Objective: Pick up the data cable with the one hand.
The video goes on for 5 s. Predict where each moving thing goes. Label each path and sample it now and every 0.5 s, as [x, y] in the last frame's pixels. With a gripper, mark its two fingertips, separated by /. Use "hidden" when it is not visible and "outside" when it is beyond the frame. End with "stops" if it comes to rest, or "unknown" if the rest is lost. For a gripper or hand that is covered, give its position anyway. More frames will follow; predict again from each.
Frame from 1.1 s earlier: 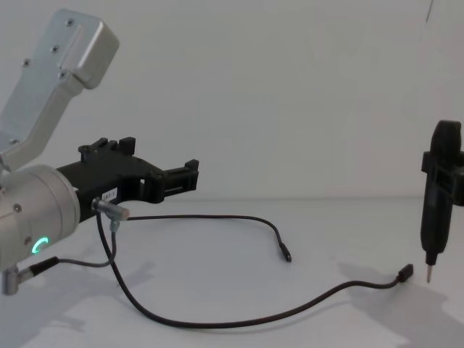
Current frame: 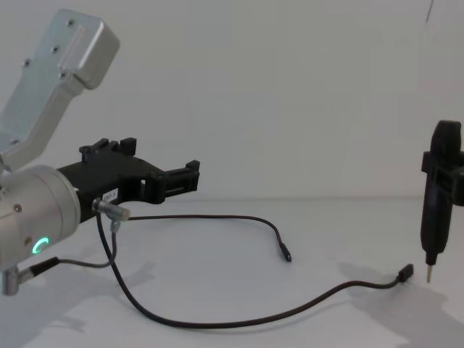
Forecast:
black data cable: [241, 283] [241, 283] [241, 283] [241, 283] [241, 283] [241, 283] [241, 283] [239, 281] [238, 280] [225, 273] [208, 264]
black voltage tester pen: [439, 194] [439, 194] [439, 194] [439, 194] [439, 194] [439, 194] [439, 194] [439, 192] [438, 190] [431, 163] [422, 128]
left gripper: [130, 148]/[194, 176] [167, 163]/[228, 191] [204, 179]/[262, 206] [249, 210]/[302, 236] [292, 243]/[338, 265] [314, 262]/[355, 282] [332, 277]/[367, 297] [337, 279]/[358, 292] [342, 280]/[348, 287] [325, 270]/[329, 275] [303, 256]/[307, 261]
right gripper: [428, 164]/[450, 161] [428, 164]/[450, 161] [428, 164]/[450, 161] [428, 164]/[450, 161] [428, 164]/[450, 161] [428, 164]/[450, 161] [428, 164]/[450, 161] [427, 162]/[449, 159] [426, 160]/[448, 158] [420, 132]/[442, 130] [413, 98]/[435, 96]

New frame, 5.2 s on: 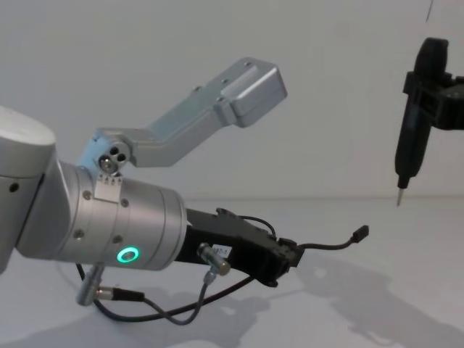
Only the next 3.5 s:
black voltage tester pen: [419, 115] [394, 128] [384, 144] [381, 148] [379, 152] [378, 154] [377, 156] [376, 157]
right gripper: [410, 84]/[432, 82] [386, 99]/[407, 98] [376, 117]/[396, 115] [373, 121]/[394, 120] [371, 125]/[392, 124] [370, 127]/[390, 126] [369, 129]/[389, 128] [368, 130]/[389, 129]

